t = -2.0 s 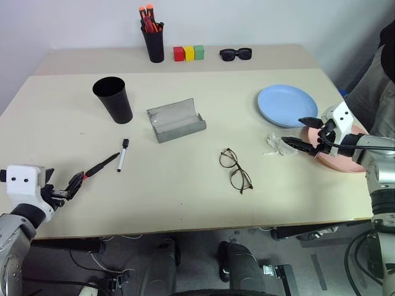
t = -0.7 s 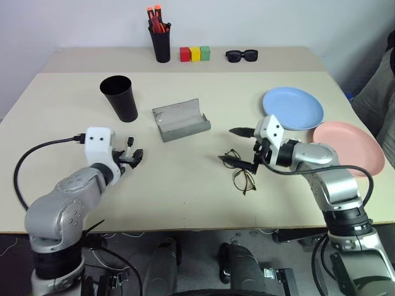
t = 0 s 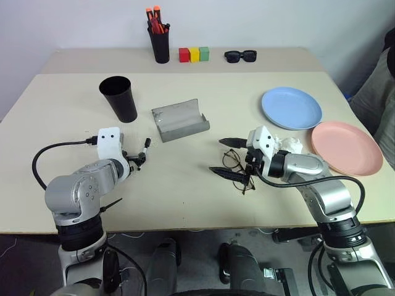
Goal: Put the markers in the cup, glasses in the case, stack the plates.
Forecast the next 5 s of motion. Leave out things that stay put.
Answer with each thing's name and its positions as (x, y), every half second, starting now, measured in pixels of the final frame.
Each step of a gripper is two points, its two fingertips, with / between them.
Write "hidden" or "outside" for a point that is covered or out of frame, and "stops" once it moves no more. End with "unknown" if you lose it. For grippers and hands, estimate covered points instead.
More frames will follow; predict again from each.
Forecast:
white marker with black cap: (143, 154) (140, 138) (122, 83) (96, 41) hidden hidden hidden hidden hidden hidden hidden
black and red pen: hidden hidden (101, 166) hidden (101, 166) (96, 168) (96, 168) (115, 154) (92, 36) (104, 49) hidden
left gripper: (128, 155)/(143, 155) (134, 141)/(142, 142) (120, 95)/(127, 96) (99, 58)/(105, 59) (90, 63)/(119, 60) (71, 124)/(102, 127) (88, 163)/(112, 175) (114, 155)/(118, 157) (94, 42)/(99, 43) (102, 52)/(108, 53) (96, 57)/(123, 55)
right gripper: (218, 141)/(209, 168) (211, 139)/(201, 166) (203, 120)/(189, 149) (185, 97)/(166, 124) (184, 99)/(165, 126) (202, 128)/(195, 160) (203, 140)/(200, 173) (202, 143)/(199, 176) (184, 115)/(177, 150) (182, 115)/(172, 149) (181, 111)/(170, 145)

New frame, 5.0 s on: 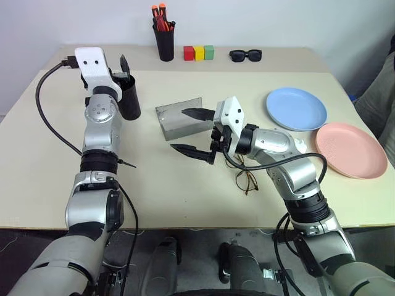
grey glasses case: (184, 119) (184, 119) (184, 123) (184, 129) (185, 147) (188, 163) (188, 163) (186, 163) (186, 163) stops
round-framed eyeglasses: (242, 171) (242, 171) (242, 171) (242, 171) (242, 171) (242, 171) (240, 162) (240, 163) (240, 164) (233, 158) (215, 144)
blue plate: (296, 109) (296, 109) (296, 109) (296, 108) (296, 108) (296, 108) (294, 108) (293, 108) (292, 107) (291, 106) (288, 105)
pink plate: (352, 150) (351, 150) (351, 150) (351, 150) (351, 150) (351, 150) (349, 149) (347, 148) (347, 147) (346, 146) (344, 145)
crumpled white tissue: (291, 147) (290, 147) (290, 147) (290, 147) (290, 147) (290, 147) (288, 146) (288, 146) (286, 145) (285, 145) (283, 144)
left gripper: (96, 57)/(123, 55) (160, 109)/(182, 116) (170, 126)/(183, 136) (175, 139)/(181, 143) (175, 150)/(178, 158) (178, 153)/(180, 170) (163, 176)/(167, 194) (159, 178)/(165, 195) (161, 177)/(168, 194) (158, 177)/(165, 193) (141, 174)/(150, 188)
right gripper: (181, 111)/(170, 145) (217, 123)/(206, 150) (228, 132)/(218, 159) (233, 137)/(222, 162) (244, 145)/(231, 165) (256, 155)/(241, 171) (241, 160)/(239, 164) (242, 161)/(239, 165) (248, 156)/(237, 165) (239, 150)/(230, 158) (216, 140)/(214, 144)

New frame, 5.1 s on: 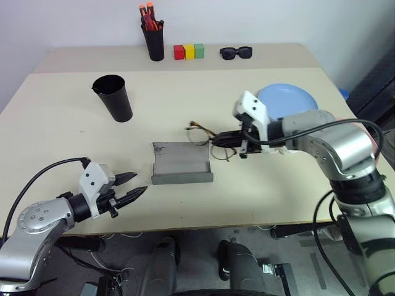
grey glasses case: (183, 163) (183, 163) (183, 163) (184, 164) (181, 168) (181, 175) stops
round-framed eyeglasses: (211, 141) (178, 160) (180, 169) (181, 168) (178, 168) hidden hidden hidden hidden hidden hidden
blue plate: (288, 105) (289, 105) (290, 105) (291, 106) (287, 105) (288, 105) (288, 94) (307, 84) (355, 131) (359, 156) (359, 156)
pink plate: (343, 144) (345, 144) (346, 145) (347, 146) (343, 144) (344, 144) (346, 148) (357, 158) stops
crumpled white tissue: (283, 144) hidden hidden (286, 145) (282, 144) (283, 144) (281, 143) (283, 144) (283, 144) (287, 145) (309, 146)
left gripper: (138, 174)/(147, 187) (127, 179)/(138, 192) (137, 157)/(147, 168) (173, 123)/(175, 125) (183, 147)/(186, 149) (178, 164)/(181, 167) (183, 153)/(186, 155) (196, 159)/(198, 161) (212, 174)/(214, 177) (213, 175)/(215, 178) (215, 171)/(217, 174)
right gripper: (212, 138)/(210, 141) (180, 155)/(178, 159) (182, 145)/(183, 162) (212, 132)/(210, 151) (252, 130)/(244, 147) (265, 115)/(256, 128) (272, 113)/(270, 119) (296, 111)/(293, 117) (339, 146)/(333, 154) (327, 129)/(311, 149) (337, 135)/(326, 148)

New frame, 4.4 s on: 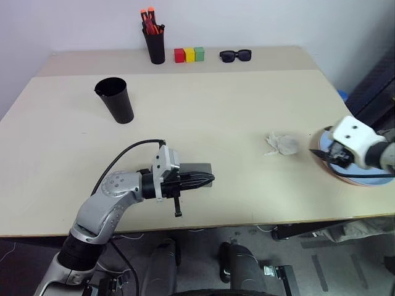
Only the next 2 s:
crumpled white tissue: (283, 144) (305, 146) (326, 148) (333, 152) hidden
left gripper: (213, 176)/(215, 178) (214, 172)/(216, 175) (216, 169)/(218, 172) (192, 161)/(194, 163) (133, 152)/(136, 154)
right gripper: (325, 128)/(309, 149) (335, 134)/(323, 148) (345, 140)/(337, 147) (330, 126)/(317, 136) (268, 116)/(260, 126)

